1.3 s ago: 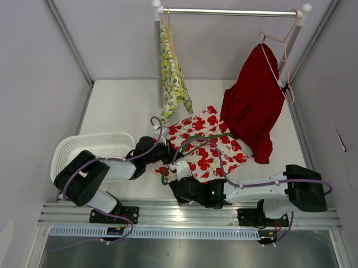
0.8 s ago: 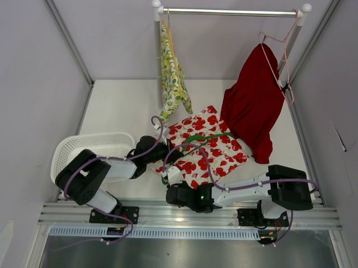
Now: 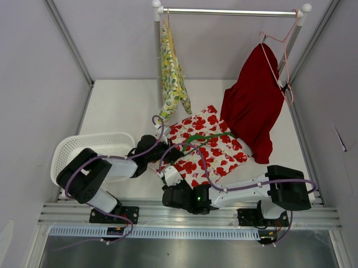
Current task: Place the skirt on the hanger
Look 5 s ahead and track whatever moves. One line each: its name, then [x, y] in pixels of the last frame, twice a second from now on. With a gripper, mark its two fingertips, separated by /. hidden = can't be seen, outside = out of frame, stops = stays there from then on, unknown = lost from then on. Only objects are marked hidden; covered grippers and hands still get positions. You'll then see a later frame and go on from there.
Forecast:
white skirt with red flowers: [202, 147] [202, 148] [201, 150] [200, 151] [197, 152] [190, 153] [188, 165] [191, 166] [192, 163] [195, 151] [198, 126]
green hanger: [193, 146] [193, 145] [193, 145] [192, 144] [189, 141] [183, 139] [184, 150] [187, 148] [191, 142] [193, 125] [200, 100]
robot's left gripper: [183, 154]/[183, 154] [183, 154]/[183, 154] [184, 153]/[184, 153] [183, 153]/[183, 153] [179, 151]/[179, 151] [175, 150]/[175, 150] [179, 159]/[179, 159] [178, 159]/[178, 159] [181, 152]/[181, 152] [185, 134]/[185, 134] [195, 108]/[195, 108]
robot's right gripper: [173, 193]/[180, 187] [177, 190]/[179, 189] [176, 194]/[176, 194] [176, 198]/[177, 198] [174, 200]/[174, 199] [173, 201]/[179, 195] [191, 161]/[204, 157] [225, 136]/[234, 139] [240, 129]/[248, 133] stops

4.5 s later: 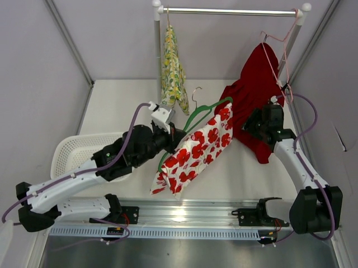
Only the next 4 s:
white skirt with red flowers: [195, 150] [199, 125] [209, 107] [205, 98] [203, 82] [201, 79] [199, 77] stops
green hanger: [193, 123] [201, 98] [213, 77] [207, 67] [200, 52] [199, 50] [199, 49] stops
lemon-print garment on yellow hanger: [174, 77] [174, 77] [174, 77] [174, 76] [175, 73] [176, 71] [177, 70] [175, 69] [170, 71]
robot's left gripper: [185, 132]/[185, 132] [196, 106]/[196, 106] [211, 85]/[211, 85] [204, 77]/[204, 77] [197, 59]/[197, 59] [196, 50]/[196, 50] [197, 55]/[197, 55] [185, 57]/[200, 59] [155, 109]/[169, 113]
robot's right gripper: [243, 126]/[251, 131] [240, 126]/[249, 131] [236, 129]/[247, 133] [233, 139]/[246, 144] [231, 146]/[244, 150] [228, 148]/[241, 152] [228, 149]/[240, 153] [229, 146]/[243, 149] [230, 141]/[247, 144]

